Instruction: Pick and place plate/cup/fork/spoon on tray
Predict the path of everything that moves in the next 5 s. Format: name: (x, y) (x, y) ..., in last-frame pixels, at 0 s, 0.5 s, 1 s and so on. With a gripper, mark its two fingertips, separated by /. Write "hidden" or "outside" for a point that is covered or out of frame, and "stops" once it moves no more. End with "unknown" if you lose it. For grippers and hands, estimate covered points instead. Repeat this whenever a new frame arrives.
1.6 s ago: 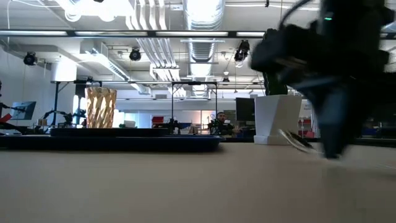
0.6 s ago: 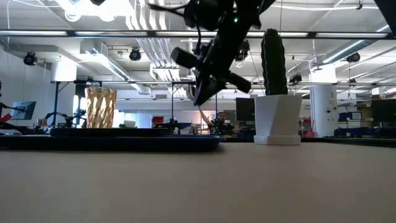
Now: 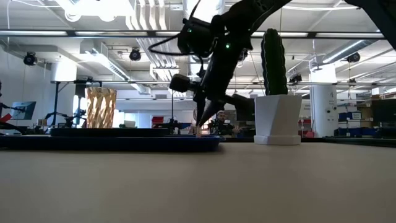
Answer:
metal spoon: (197, 126) (194, 129) (191, 132) (186, 135) (183, 137) stops
robot's right gripper: (195, 130)/(195, 130) (192, 144)/(192, 144) (187, 139)/(187, 139) (185, 138)/(185, 138) (177, 146)/(178, 146) (177, 148)/(177, 148) (173, 140)/(177, 142) (174, 67)/(179, 70) (243, 24)/(251, 27) outside outside

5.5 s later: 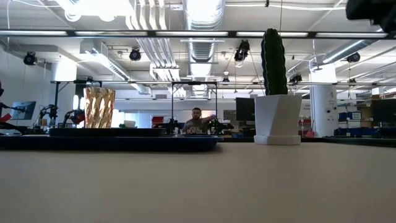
metal fork: hidden hidden hidden hidden hidden (385, 149) (307, 127) (229, 104) (196, 108) (194, 126) (196, 136)
robot's right gripper: outside outside outside outside outside outside (245, 77)/(246, 77) (175, 72)/(175, 72) (191, 121)/(191, 121) (192, 131)/(192, 131) (193, 147)/(193, 147)

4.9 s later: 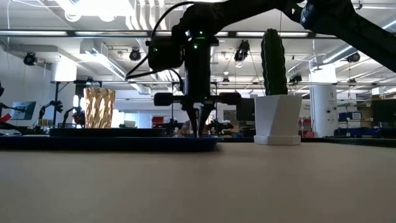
robot's right gripper: (195, 142)/(195, 142) (191, 154)/(191, 154) (194, 153)/(194, 153) (193, 153)/(193, 153) (188, 151)/(190, 151) (185, 147)/(187, 147) (195, 148)/(197, 148) (194, 147)/(196, 147) (189, 147)/(197, 147) (185, 129)/(195, 131) (176, 115)/(178, 115)

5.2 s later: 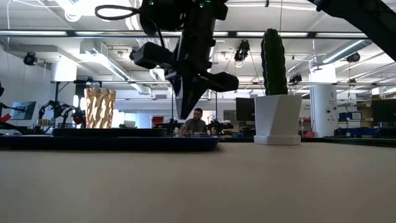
metal spoon: (181, 138) (181, 138) (189, 138) (197, 138) (202, 138) stops
metal fork: (196, 138) (196, 138) (206, 138) (215, 139) (221, 139) stops
blue tray: (108, 143) (108, 143) (116, 144) (124, 145) (129, 146) stops
black plate: (110, 133) (110, 133) (113, 133) (117, 133) stops
amber faceted cup: (100, 110) (100, 110) (104, 109) (108, 108) stops
robot's right gripper: (179, 123)/(179, 123) (186, 143)/(186, 143) (189, 145)/(189, 145) (227, 148)/(227, 148) (284, 144)/(284, 144) (210, 103)/(211, 103) (174, 110)/(174, 110) (166, 109)/(166, 109) (161, 107)/(161, 107) (154, 105)/(154, 105) (151, 104)/(151, 104)

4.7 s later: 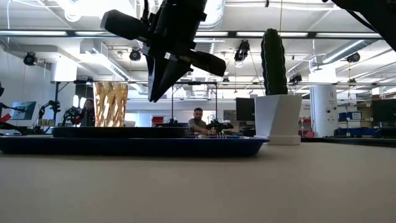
metal spoon: (202, 138) (202, 138) (202, 138) (202, 138) (202, 138) (203, 138) (217, 139) (217, 139) (217, 139) (227, 139) (237, 140)
metal fork: (221, 139) (221, 139) (221, 139) (221, 139) (221, 139) (222, 139) (238, 139) (238, 139) (238, 139) (248, 139) (259, 140)
blue tray: (129, 146) (129, 146) (129, 146) (129, 146) (129, 146) (130, 146) (140, 149) (140, 149) (140, 149) (151, 150) (163, 152)
black plate: (119, 133) (119, 133) (119, 133) (119, 133) (119, 133) (120, 133) (126, 133) (126, 133) (126, 133) (130, 133) (134, 133)
amber faceted cup: (110, 107) (110, 107) (110, 107) (110, 107) (110, 107) (111, 107) (117, 105) (117, 105) (117, 105) (120, 104) (123, 103)
robot's right gripper: (151, 104)/(151, 104) (151, 104)/(152, 104) (151, 105)/(151, 105) (150, 113)/(150, 113) (229, 142)/(229, 142) (225, 153)/(225, 153) (283, 151)/(283, 151) (272, 145)/(272, 145) (233, 149)/(233, 149) (264, 163)/(264, 163) (322, 162)/(322, 162)

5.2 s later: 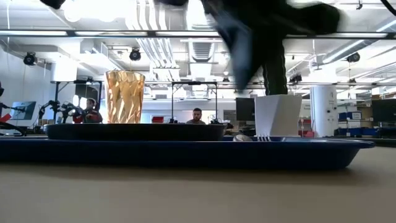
blue tray: (167, 152) (167, 152) (167, 152) (167, 152) (167, 152) (167, 152) (167, 152) (167, 152) (167, 152) (173, 154) (179, 155)
robot's left gripper: outside (27, 25)/(27, 25) (21, 79)/(21, 79) (89, 39)/(89, 39) outside (150, 43)/(150, 43) (151, 81)/(151, 81) (152, 100)/(152, 100) (137, 128)/(137, 128) (130, 143)/(130, 143) (120, 143)/(120, 143)
robot's right gripper: (244, 110)/(244, 110) outside outside outside outside outside outside outside outside outside outside

